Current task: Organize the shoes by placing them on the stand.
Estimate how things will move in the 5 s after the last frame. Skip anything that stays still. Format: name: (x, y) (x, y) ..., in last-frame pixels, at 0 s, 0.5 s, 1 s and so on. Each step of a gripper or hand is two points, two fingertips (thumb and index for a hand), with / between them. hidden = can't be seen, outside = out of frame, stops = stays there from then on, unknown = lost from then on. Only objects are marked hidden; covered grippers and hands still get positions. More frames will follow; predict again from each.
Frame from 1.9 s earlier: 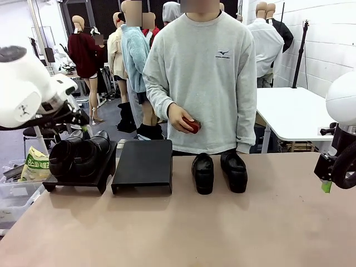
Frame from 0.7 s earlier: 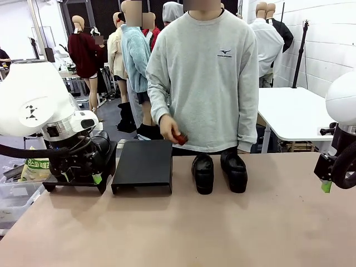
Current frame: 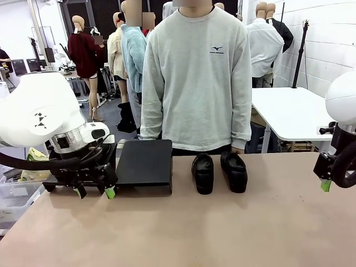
robot's right gripper: outside/(326, 190) (327, 138)/(303, 143) (269, 100)/(251, 106) (260, 101)/(243, 107) (244, 107)/(227, 112) (204, 126)/(185, 130) (204, 126)/(185, 129) (193, 151)/(172, 151) (191, 154)/(168, 153) (194, 157)/(171, 155) (193, 157)/(170, 155)

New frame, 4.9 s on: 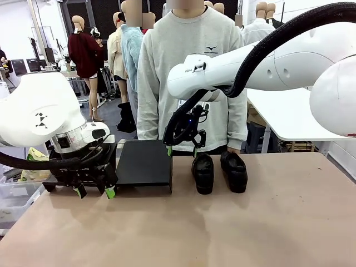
black leather shoe: (203, 174) (203, 174) (203, 174) (203, 174) (203, 174) (203, 174) (202, 173) (202, 173) (213, 162) (219, 158) (224, 154)
hand on the right: (228, 156)/(231, 162) (228, 156)/(230, 162) (224, 151)/(227, 158) (220, 147)/(224, 155) (219, 147)/(224, 155) (219, 148)/(224, 155) (220, 148)/(224, 155) (225, 153)/(228, 160) (227, 155)/(230, 161) outside outside
robot's right gripper: (193, 157)/(170, 155) (193, 157)/(170, 155) (196, 159)/(174, 159) (202, 167)/(180, 168) (200, 174)/(179, 176) (198, 175)/(189, 176) (194, 178)/(192, 178) (193, 177)/(192, 177) (206, 166)/(205, 166) (213, 158)/(212, 158) (214, 160)/(213, 160)

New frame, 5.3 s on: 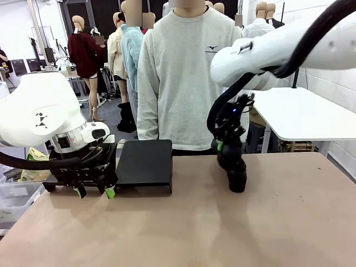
black leather shoe: (228, 151) (232, 149) (236, 147) (240, 145) (240, 145) (234, 147) (234, 183) (215, 216) (205, 219) (193, 222) (187, 226)
robot's right gripper: (221, 150)/(220, 150) (233, 154)/(232, 153) (230, 141)/(228, 141) (233, 142)/(231, 141) (233, 142)/(231, 141) (228, 145)/(227, 145) (222, 186)/(220, 186) (196, 225)/(194, 225) (197, 224)/(196, 224) (183, 230)/(181, 231) (174, 236)/(173, 237)

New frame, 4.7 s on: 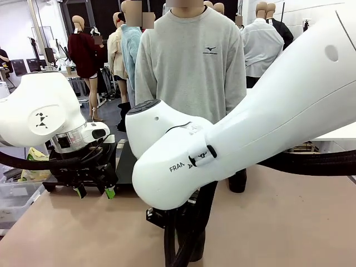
robot's left gripper: (111, 197)/(86, 196) (111, 197)/(86, 196) (111, 197)/(86, 196) (111, 197)/(86, 196) (111, 197)/(86, 196) (111, 197)/(86, 196) (111, 197)/(86, 195) (111, 197)/(85, 196) (147, 217)/(119, 216) (155, 214)/(126, 214) (180, 221)/(149, 220)
robot's right gripper: (179, 233)/(177, 233) (175, 236)/(173, 236) (179, 233)/(162, 235) (186, 227)/(155, 231) (185, 226)/(154, 230) (186, 226)/(155, 230) (191, 209)/(160, 212) (223, 179)/(194, 179) (254, 190)/(225, 188) stops

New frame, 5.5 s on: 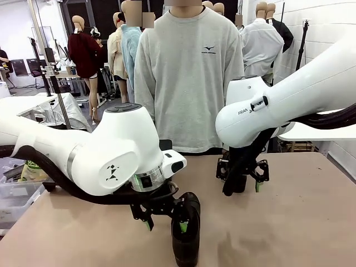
black leather shoe: (186, 229) (186, 229) (186, 229) (187, 229) (184, 220) (160, 182) (146, 167) (139, 154) (135, 144) (135, 147) (128, 152)
robot's left gripper: (184, 229)/(154, 227) (184, 236)/(154, 235) (185, 244)/(164, 243) (178, 243)/(173, 243) (175, 238)/(174, 238) (145, 194)/(144, 194) (135, 183)/(134, 183) (134, 183)/(132, 183) (123, 157)/(122, 157) (124, 160)/(123, 160) (117, 163)/(116, 163)

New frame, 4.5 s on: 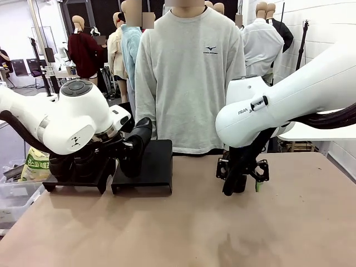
black leather shoe: (135, 147) (128, 152) (127, 161) stops
robot's left gripper: (124, 160)/(123, 160) (117, 163)/(116, 163) (117, 165)/(114, 165) (125, 160)/(111, 162) (129, 149)/(104, 153) (128, 150)/(104, 154) (128, 150)/(104, 154) (129, 147)/(105, 150) (137, 157)/(107, 161) (122, 163)/(91, 164) (122, 163)/(91, 164)
robot's right gripper: (255, 191)/(227, 188) (255, 191)/(227, 188) (255, 191)/(227, 188) (255, 191)/(227, 188) (255, 191)/(227, 188) (255, 191)/(227, 188) (255, 191)/(227, 188) (255, 191)/(227, 188) (255, 191)/(227, 188) (255, 191)/(227, 188) (235, 171)/(210, 169)

